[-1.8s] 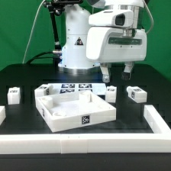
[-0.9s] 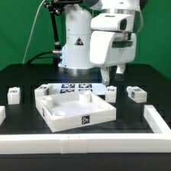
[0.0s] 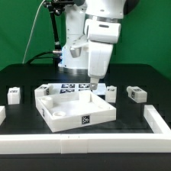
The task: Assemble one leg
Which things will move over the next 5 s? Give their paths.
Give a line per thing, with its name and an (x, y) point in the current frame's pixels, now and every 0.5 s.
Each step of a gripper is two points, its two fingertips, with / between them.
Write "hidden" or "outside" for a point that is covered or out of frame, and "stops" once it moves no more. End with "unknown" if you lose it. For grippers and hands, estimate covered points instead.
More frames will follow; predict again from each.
white square tabletop: (75, 110) (75, 110) (75, 110) (75, 110) (75, 110) (75, 110) (75, 110) (75, 110) (74, 111) (77, 116) (94, 121)
gripper: (92, 88)/(92, 79) (81, 91)/(77, 81) (76, 91)/(68, 80) (71, 97)/(63, 85) (71, 101)/(64, 88) (71, 103)/(64, 91) (69, 100)/(66, 93) (68, 97)/(67, 96) (68, 97)/(67, 96) (76, 100)/(76, 99) (94, 104)/(94, 103)

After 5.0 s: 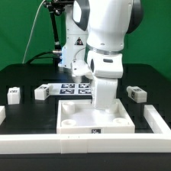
white square tabletop: (94, 121) (109, 123) (116, 124) stops
gripper: (94, 104)/(94, 103) (111, 107)/(110, 106) (115, 108)/(114, 106) (116, 112)/(113, 102) (116, 114)/(112, 100) (120, 96)/(119, 85) (122, 89)/(124, 80) (121, 86)/(136, 82) (125, 86)/(144, 85) (126, 87)/(144, 86) (127, 85)/(146, 84)

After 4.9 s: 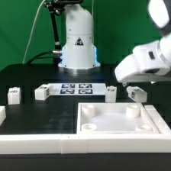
white table leg: (137, 94) (137, 94) (137, 94) (136, 94) (136, 87) (135, 79) (137, 76) (139, 77) stops
gripper: (127, 85)/(146, 84) (126, 88)/(144, 88) (125, 94)/(143, 94) (127, 95)/(141, 94) (130, 95)/(138, 94) (129, 83)/(137, 83) (130, 75)/(139, 75) (131, 76)/(140, 76) (131, 74)/(140, 74) (133, 74)/(143, 73) (132, 74)/(142, 73)

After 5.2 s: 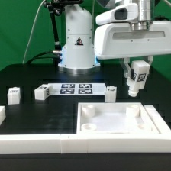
white table leg: (138, 77) (143, 83) (146, 90) (146, 96) (146, 101) (147, 105) (147, 109) (149, 112) stops
gripper: (132, 77)/(142, 76) (137, 86)/(149, 84) (137, 87)/(149, 86) (137, 95)/(149, 94) (139, 101)/(151, 99) (138, 105)/(150, 103) (140, 109)/(151, 107) (141, 113)/(153, 111) (134, 114)/(159, 110) (134, 110)/(161, 106) (135, 100)/(162, 96)

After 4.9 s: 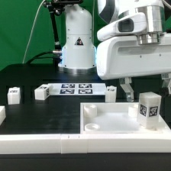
gripper: (136, 100)/(162, 96) (128, 104)/(154, 99) (136, 102)/(163, 97) (139, 102)/(162, 97) (143, 101)/(156, 99) (143, 100)/(158, 100) (144, 99)/(159, 101) (138, 99)/(169, 102) (135, 106)/(165, 103) (138, 108)/(161, 101) (143, 106)/(154, 103)

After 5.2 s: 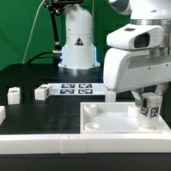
white table leg: (150, 112) (149, 112) (148, 112) (147, 112) (147, 112) (147, 112) (147, 112) (147, 112) (148, 112) (147, 112) (146, 112)
gripper: (143, 106)/(154, 103) (141, 105)/(155, 104) (141, 104)/(155, 106) (143, 103)/(155, 107) (136, 102)/(164, 108) (134, 104)/(167, 105) (135, 107)/(164, 103) (139, 107)/(155, 103) (141, 106)/(153, 104) (139, 105)/(154, 106) (140, 104)/(153, 107)

